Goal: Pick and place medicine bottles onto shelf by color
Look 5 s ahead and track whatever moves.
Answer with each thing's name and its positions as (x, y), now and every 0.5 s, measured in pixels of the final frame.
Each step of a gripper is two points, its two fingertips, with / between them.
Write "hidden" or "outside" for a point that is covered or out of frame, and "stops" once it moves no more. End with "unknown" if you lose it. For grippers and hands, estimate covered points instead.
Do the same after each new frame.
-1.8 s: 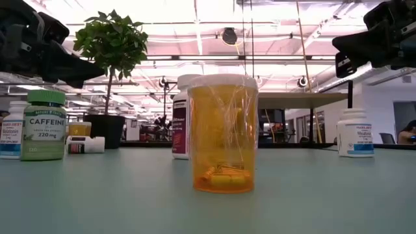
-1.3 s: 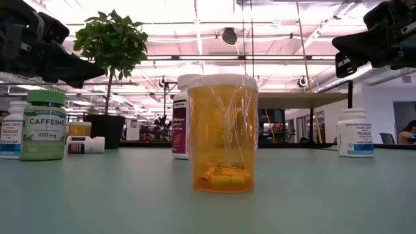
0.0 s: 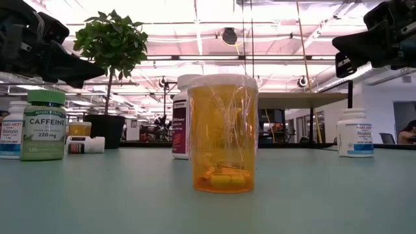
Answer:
robot's left gripper: (105, 73)/(100, 70) (105, 73)/(100, 70) (105, 73)/(100, 70) (105, 73)/(100, 70) (106, 73)/(102, 73) (111, 60)/(109, 59) (110, 33)/(108, 29) (110, 34)/(108, 30) (123, 47)/(123, 43) (172, 56)/(171, 45) (210, 82)/(204, 70)
robot's right gripper: (336, 51)/(336, 51) (336, 52)/(336, 52) (336, 51)/(336, 51) (321, 48)/(321, 48) (312, 73)/(310, 75) (303, 63)/(300, 69) (287, 51)/(278, 61) (279, 71)/(274, 77) (271, 58)/(266, 69) (267, 45)/(261, 58) (273, 56)/(266, 69)

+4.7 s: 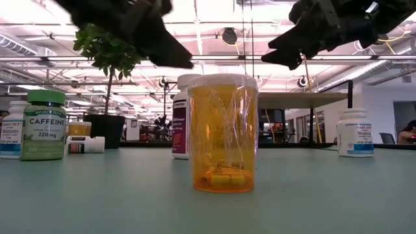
white bottle with maroon label: (192, 118) (196, 116) (197, 118) (197, 118) (197, 118) (203, 93) (210, 67) (210, 77) (210, 81) stops
robot's left gripper: (195, 69)/(193, 61) (211, 83)/(204, 71) (209, 73)/(202, 62) (210, 88)/(199, 80) (203, 95)/(200, 89) (206, 53)/(212, 47) (208, 41)/(216, 38) (209, 69)/(218, 66) (208, 69)/(219, 66) (200, 54)/(213, 50) (191, 51)/(202, 46)
robot's right gripper: (268, 45)/(262, 59) (276, 60)/(268, 73) (275, 56)/(267, 68) (274, 53)/(266, 65) (274, 55)/(267, 66) (275, 56)/(267, 68) (274, 54)/(267, 66) (276, 59)/(269, 70) (274, 58)/(268, 69) (274, 54)/(267, 67) (275, 59)/(268, 70)

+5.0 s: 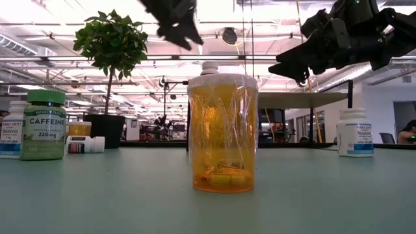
green caffeine bottle: (44, 125) (44, 125) (44, 125) (44, 125) (44, 125) (43, 126) (42, 126) (42, 126) (42, 126) (100, 89) (194, 41)
robot's left gripper: (191, 51)/(202, 46) (119, 94)/(136, 89) (120, 95)/(128, 86) (91, 92)/(96, 79) (64, 108)/(66, 100) (57, 110)/(56, 106) (58, 109)/(54, 107) (56, 110)/(52, 105) (52, 111)/(49, 109) (107, 78)/(108, 72) (196, 32)/(201, 27)
robot's right gripper: (275, 59)/(268, 70) (275, 57)/(268, 67) (275, 56)/(268, 66) (274, 56)/(268, 68) (277, 50)/(271, 64) (272, 53)/(268, 67) (270, 60)/(267, 73) (270, 56)/(266, 69) (270, 55)/(266, 69) (270, 46)/(266, 61) (271, 49)/(266, 66)

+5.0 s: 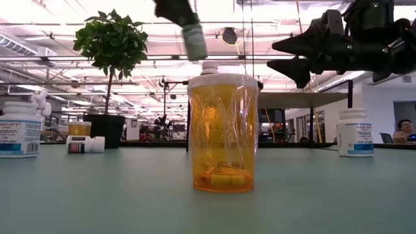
green caffeine bottle: (194, 38) (202, 72) (206, 88) stops
white and blue melatonin bottle: (18, 130) (18, 130) (18, 130) (18, 130) (18, 130) (18, 130) (17, 130) (19, 131) (27, 130) (35, 130) (65, 116)
robot's left gripper: (193, 32)/(197, 27) (207, 67)/(212, 66) (204, 74)/(211, 72) (199, 73)/(209, 70) (161, 46)/(168, 44) (61, 87)/(56, 83) (41, 106)/(25, 104) (22, 117)/(3, 117) (31, 117)/(19, 115) (58, 111)/(36, 103) (53, 110)/(42, 106)
robot's right gripper: (271, 48)/(266, 65) (272, 63)/(267, 77) (272, 64)/(267, 78) (272, 63)/(267, 77) (275, 56)/(268, 72) (275, 47)/(267, 63) (274, 34)/(266, 52) stops

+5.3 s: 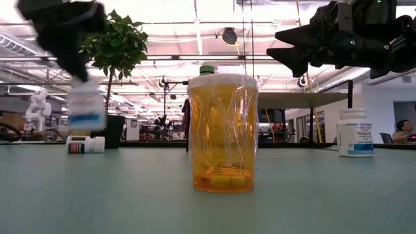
white and blue melatonin bottle: (86, 105) (167, 64) (208, 66) (207, 82) stops
small amber pill bottle: (79, 136) (79, 136) (79, 136) (79, 136) (79, 136) (79, 136) (79, 136) (78, 136) (76, 136) (73, 136) (65, 136)
robot's left gripper: (93, 88)/(89, 81) (176, 46)/(177, 41) (210, 57)/(211, 56) (205, 67)/(207, 65) (208, 66)/(210, 64) (203, 67)/(206, 67) (203, 61)/(206, 62) (172, 51)/(173, 47) (120, 110)/(122, 111) (99, 140)/(99, 142) (93, 145)/(93, 148)
robot's right gripper: (273, 36)/(266, 52) (272, 54)/(266, 66) (272, 63)/(266, 73) (272, 62)/(266, 73) (272, 61)/(266, 72) (272, 61)/(266, 72) (272, 62)/(266, 73) (277, 65)/(269, 79) (277, 56)/(268, 71) (275, 55)/(267, 70) (274, 51)/(267, 67)

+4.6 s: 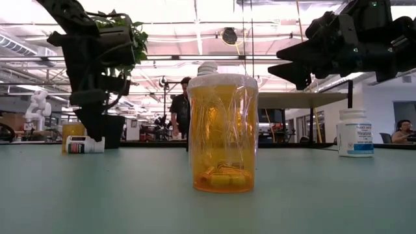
small white bottle with red and black label: (85, 144) (85, 144) (100, 143) (148, 112) (166, 68) (177, 65) (180, 62) (207, 57) (233, 53) hidden hidden
small amber pill bottle: (73, 136) (63, 136) stops
robot's left gripper: (99, 139)/(99, 142) (92, 147)/(92, 150) (108, 144)/(109, 146) (158, 113)/(156, 108) (178, 67)/(172, 58) (189, 64)/(182, 54) (192, 60)/(185, 51) (193, 76)/(188, 67) (179, 107)/(177, 104) (170, 118)/(170, 114) (167, 121)/(169, 119)
robot's right gripper: (275, 55)/(267, 70) (274, 49)/(267, 65) (274, 48)/(266, 64) (249, 52)/(242, 67) (200, 33)/(192, 46) (187, 39)/(179, 49) (186, 44)/(181, 51) (191, 56)/(189, 61) (231, 43)/(232, 45) (231, 78)/(233, 80) (229, 87)/(231, 89)

